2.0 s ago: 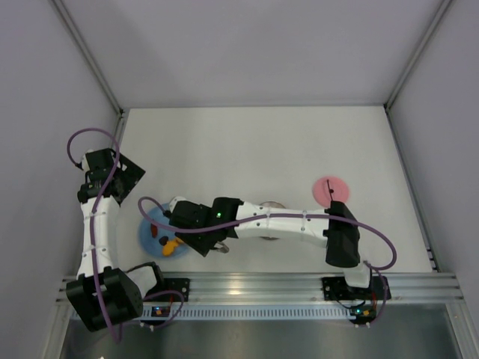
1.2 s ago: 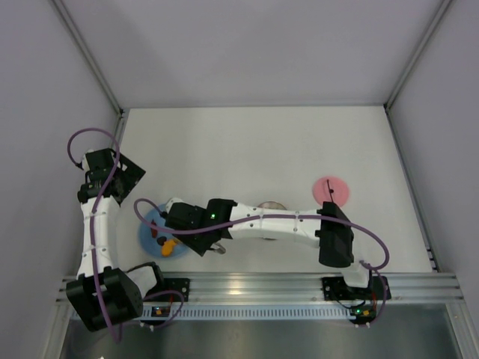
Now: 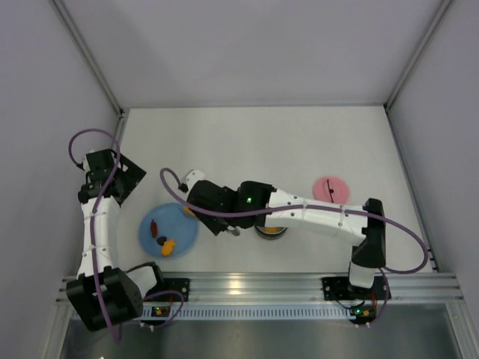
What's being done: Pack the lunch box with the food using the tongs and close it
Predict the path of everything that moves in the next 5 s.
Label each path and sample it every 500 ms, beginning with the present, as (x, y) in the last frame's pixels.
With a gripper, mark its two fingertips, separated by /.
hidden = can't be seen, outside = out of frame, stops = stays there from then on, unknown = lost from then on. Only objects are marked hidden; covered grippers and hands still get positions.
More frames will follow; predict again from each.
metal tongs: (210, 219) (273, 218) (289, 227) (282, 226) (247, 218) (205, 227) (186, 234) (182, 237) (180, 238) (180, 237) (183, 230)
round orange food piece: (190, 210) (253, 202) (271, 212) (269, 218) hidden hidden hidden hidden hidden hidden hidden
robot's right gripper: (210, 224)/(216, 218) (270, 222)/(277, 217) (288, 234)/(298, 228) (286, 234)/(299, 227) (241, 223)/(252, 215) (199, 234)/(207, 224) (182, 248)/(189, 238) (181, 248)/(188, 238) (179, 247)/(185, 238) (181, 244)/(185, 239) (184, 236)/(188, 231)

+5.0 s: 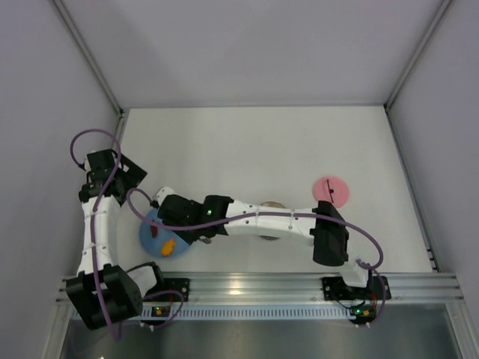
metal tongs: (183, 230) (196, 223) (233, 221) (284, 226) (286, 228) (262, 219) (203, 214) (182, 221) (176, 224) stops
red sausage: (153, 228) (153, 228) (153, 228) (153, 228) (153, 228) (153, 228) (153, 228) (153, 228) (154, 226) (155, 224) (160, 221)
robot's right gripper: (184, 235)/(189, 230) (193, 224)/(198, 219) (233, 219)/(239, 214) (282, 232)/(289, 228) (283, 235)/(294, 230) (261, 225)/(271, 219) (198, 221)/(206, 213) (176, 229)/(183, 221) (175, 232)/(182, 224) (173, 234)/(179, 227) (179, 232)/(183, 228)

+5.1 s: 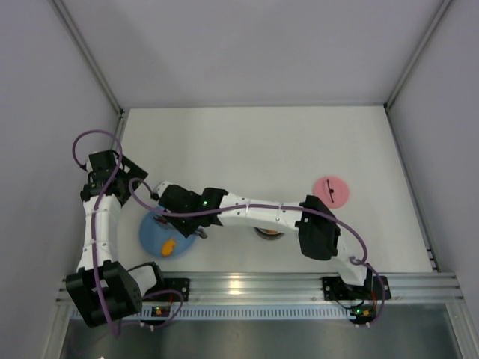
metal tongs: (180, 226) (195, 214) (258, 218) (290, 229) (283, 225) (264, 220) (218, 226) (192, 240) (189, 248) stops
red sausage: (161, 220) (174, 203) (236, 202) (271, 209) hidden hidden hidden hidden (269, 211) stops
robot's right gripper: (180, 232)/(184, 228) (194, 220)/(198, 216) (253, 222)/(258, 219) (287, 233)/(293, 230) (286, 234)/(296, 230) (262, 224)/(272, 218) (213, 232)/(220, 224) (190, 250)/(196, 241) (185, 257)/(192, 248) stops

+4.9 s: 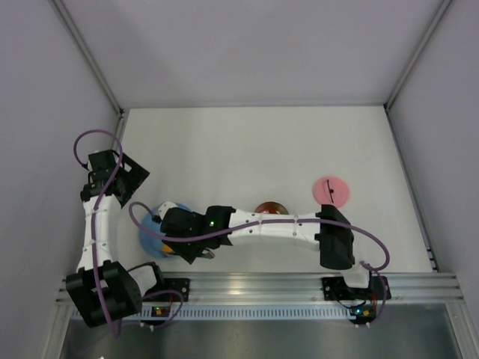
metal tongs: (187, 248) (188, 248) (192, 250) (193, 249) (194, 248) (191, 246) (191, 247) (192, 248) (192, 245) (200, 234) (243, 215)
orange fish-shaped food piece: (169, 245) (170, 245) (172, 244) (173, 243) (173, 242) (172, 242) (173, 242) (173, 241) (174, 238) (182, 225) (223, 199)
robot's right gripper: (185, 257)/(193, 245) (185, 255)/(194, 244) (191, 257)/(199, 246) (192, 256)/(201, 245) (193, 255)/(202, 242) (191, 253)/(199, 242) (192, 254)/(198, 245) (191, 255)/(197, 247) (193, 251)/(198, 245) (199, 237)/(203, 232) (242, 218)/(248, 214)

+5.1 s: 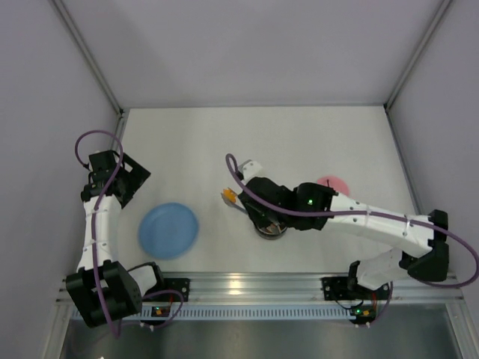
metal tongs: (250, 212) (289, 223) (290, 225) (290, 225) (291, 195) (294, 157) (285, 149) (280, 152) (278, 156) stops
orange fish-shaped food piece: (230, 195) (271, 203) (272, 207) (262, 217) stops
robot's right gripper: (250, 216)/(256, 212) (288, 227)/(294, 224) (288, 229)/(296, 226) (287, 231)/(297, 226) (285, 226)/(296, 221) (289, 165)/(301, 164) (278, 154)/(291, 154) (273, 151)/(289, 151) (274, 154)/(291, 155) (293, 159)/(310, 161) (318, 188)/(333, 192)

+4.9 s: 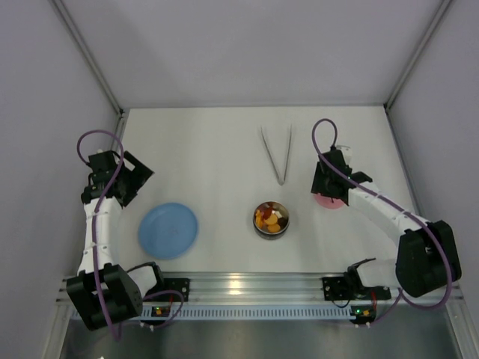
round pink lid: (331, 191) (331, 191) (332, 191) (303, 190) (273, 193) (269, 213) (269, 220) (269, 223) hidden hidden hidden
robot's right gripper: (317, 188)/(332, 192) (321, 195)/(333, 197) (330, 193)/(330, 193) (329, 180)/(329, 180) (277, 198)/(277, 198) (271, 216)/(271, 216) (271, 222)/(271, 222) (272, 222)/(272, 222) (270, 226)/(270, 226) (271, 229)/(271, 229) (273, 229)/(273, 229)

